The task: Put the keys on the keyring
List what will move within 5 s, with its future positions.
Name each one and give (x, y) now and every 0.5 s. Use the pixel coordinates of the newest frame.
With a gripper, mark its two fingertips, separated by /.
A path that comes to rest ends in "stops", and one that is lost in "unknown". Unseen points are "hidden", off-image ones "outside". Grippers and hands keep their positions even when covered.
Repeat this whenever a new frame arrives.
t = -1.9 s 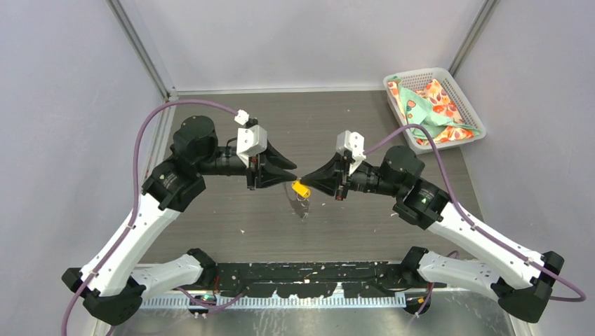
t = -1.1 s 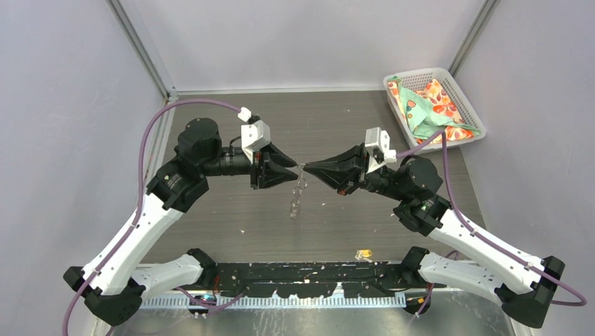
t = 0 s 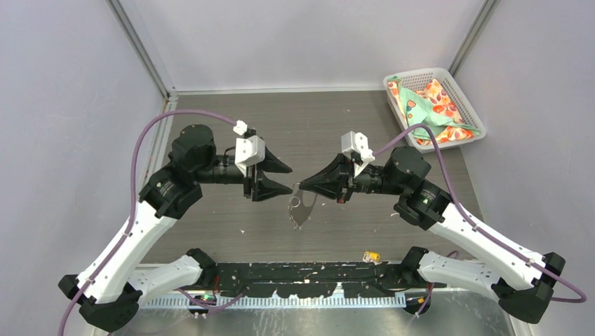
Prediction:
metal keyring plate: (301, 206) (298, 190) (290, 181) (286, 154) (268, 166) (257, 173) (270, 163) (275, 165) (282, 190) (275, 201) (275, 199)
robot's left gripper: (292, 171)/(292, 189) (274, 144)/(288, 151) (271, 153)/(283, 144) (262, 157)/(270, 148) (257, 152)/(262, 146) (257, 153)/(259, 150) (255, 153)/(255, 152) (262, 151)/(262, 151) (274, 166)/(274, 166) (273, 180)/(273, 180) (276, 174)/(276, 175)
robot's right gripper: (300, 184)/(300, 184) (305, 165)/(305, 165) (290, 161)/(290, 161) (277, 151)/(277, 151) (264, 156)/(264, 156) (260, 157)/(260, 157) (255, 157)/(255, 157) (254, 170)/(259, 158) (290, 170)/(295, 155) (281, 182)/(281, 169) (277, 178)/(277, 170)

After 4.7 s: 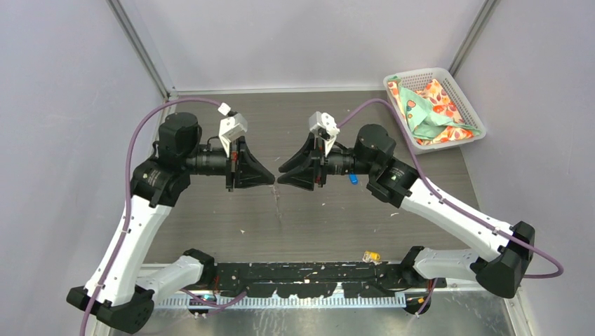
metal keyring plate: (277, 203) (273, 195) (271, 192) (283, 189) (284, 191) (281, 187) (283, 203) (284, 216) (284, 211) stops
robot's left gripper: (274, 178)/(274, 179) (276, 173)/(276, 173) (277, 172)/(277, 173) (274, 169)/(276, 181) (276, 171)/(277, 179) (278, 176)/(278, 177) (274, 189)/(274, 189) stops
robot's right gripper: (278, 179)/(279, 169) (276, 179)/(276, 173) (275, 177)/(275, 177) (282, 174)/(282, 174) (283, 177)/(283, 177) (280, 178)/(280, 178) (304, 191)/(318, 172) (357, 235)/(384, 242) (360, 250)/(376, 255) (357, 250)/(369, 254) (357, 244)/(371, 248)

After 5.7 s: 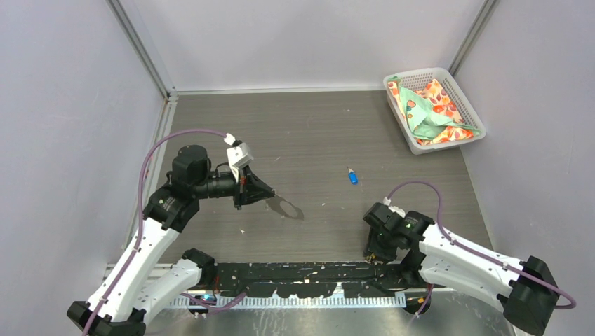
key with yellow tag: (373, 258) (373, 257) (349, 227) (321, 195) (303, 192) (295, 197) (293, 203) (294, 200) hidden (299, 226) (299, 226)
metal keyring plate: (284, 207) (281, 211) (284, 218) (287, 225) (278, 229) (271, 229) (275, 227) (280, 224) (272, 237) stops
robot's left gripper: (274, 191)/(274, 192) (273, 192)/(273, 192) (272, 193)/(273, 193) (275, 205)/(275, 206) (270, 213)/(270, 214) (268, 214)/(268, 214) (269, 212)/(269, 213) (277, 207)/(276, 208) (271, 222)/(271, 222) (270, 228)/(270, 229) (270, 228)/(270, 229)
robot's right gripper: (366, 256)/(375, 259) (367, 253)/(370, 254) (364, 246)/(364, 246) (324, 191)/(324, 191) (300, 181)/(300, 181) (296, 194)/(296, 194) (292, 203)/(292, 203) (295, 201)/(295, 201) (315, 225)/(315, 225) (304, 229)/(306, 224) (292, 202)/(297, 188)

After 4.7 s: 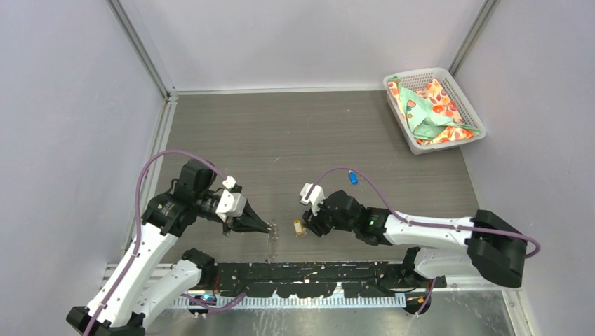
metal keyring plate: (271, 242) (272, 241) (273, 240) (274, 239) (276, 237) (278, 232) (276, 229) (277, 224) (280, 212) stops
robot's left gripper: (270, 229)/(270, 229) (272, 226)/(272, 226) (275, 217)/(275, 217) (275, 216)/(275, 216) (275, 215)/(275, 215) (273, 207)/(272, 220) (269, 203)/(272, 214) (275, 214)/(275, 220) stops
robot's right gripper: (304, 223)/(308, 215) (284, 197)/(287, 182) (280, 220)/(280, 208) (276, 218)/(276, 211) (276, 214)/(276, 214) (277, 209)/(277, 209) (276, 208)/(276, 208) (276, 212)/(276, 212) (276, 213)/(276, 213) (276, 213)/(276, 213) (300, 215)/(304, 201)

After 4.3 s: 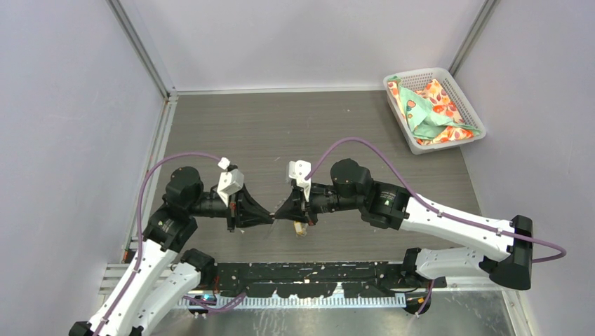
metal keyring plate: (282, 206) (283, 210) (283, 211) (277, 209) (272, 208) (272, 211) (271, 210) (270, 209) (270, 210) (273, 210) (268, 196)
robot's left gripper: (274, 218)/(274, 218) (274, 216)/(274, 216) (273, 214)/(273, 214) (268, 204)/(269, 205) (266, 205)/(266, 206) (266, 209)/(266, 210) (266, 207)/(266, 208) (265, 205)/(265, 205) (265, 205)/(265, 205) (267, 206)/(267, 207) (263, 190)/(263, 190)
robot's right gripper: (276, 214)/(276, 214) (283, 212)/(285, 201) (307, 231)/(312, 217) (299, 240)/(305, 225) (297, 237)/(299, 231) (300, 226)/(300, 226) (297, 229)/(301, 221) (294, 233)/(299, 224) (300, 226)/(300, 226) (301, 222)/(306, 213) (320, 196)/(341, 186)

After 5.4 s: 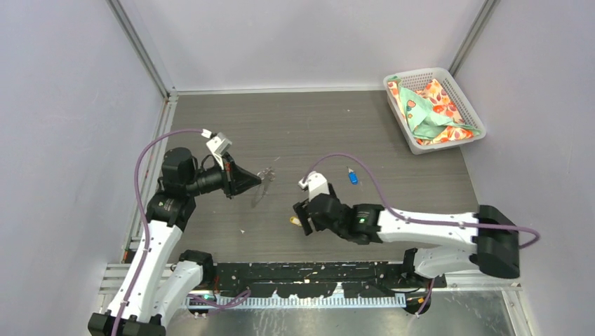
metal keyring plate: (263, 186) (263, 186) (263, 186) (263, 187) (263, 187) (263, 187) (263, 187) (263, 188) (265, 191) (272, 202) (282, 212)
robot's left gripper: (260, 179)/(260, 179) (258, 180)/(258, 180) (257, 179)/(258, 180) (257, 181)/(258, 181) (257, 181)/(258, 181) (257, 181)/(257, 181) (257, 181)/(257, 181) (257, 181)/(257, 181) (257, 182)/(257, 182) (264, 199)/(264, 199) (265, 214)/(264, 214)
robot's right gripper: (302, 219)/(321, 206) (293, 225)/(304, 215) (295, 233)/(303, 225) (300, 230)/(305, 226) (311, 226)/(311, 226) (292, 231)/(308, 219) (298, 224)/(305, 219) (306, 224)/(307, 223) (312, 222)/(312, 222) (316, 216)/(316, 216) (306, 201)/(306, 201)

